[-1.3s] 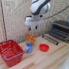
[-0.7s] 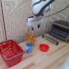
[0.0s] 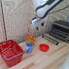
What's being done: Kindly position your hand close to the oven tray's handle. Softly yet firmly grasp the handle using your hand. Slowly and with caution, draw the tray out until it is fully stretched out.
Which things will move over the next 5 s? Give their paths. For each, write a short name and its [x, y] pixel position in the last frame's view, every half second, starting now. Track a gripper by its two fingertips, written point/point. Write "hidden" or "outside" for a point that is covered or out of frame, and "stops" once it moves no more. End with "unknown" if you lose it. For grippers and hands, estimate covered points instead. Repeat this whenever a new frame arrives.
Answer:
gripper: [43, 26]/[38, 29] [45, 26]/[41, 29] [46, 27]/[43, 31] [51, 28]/[48, 33] [55, 29]/[52, 34] [60, 29]/[56, 33] [61, 30]/[58, 34] [62, 31]/[59, 35] [62, 32]/[59, 34] [61, 32]/[61, 32] [61, 32]/[61, 32]

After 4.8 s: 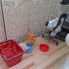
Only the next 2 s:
wire oven tray: [61, 32] [60, 33] [59, 33] [58, 33] [58, 34]
gripper: [61, 32]/[61, 32] [60, 32]/[60, 32] [58, 33]/[58, 33] [56, 33]/[56, 33] [56, 34]/[56, 34]

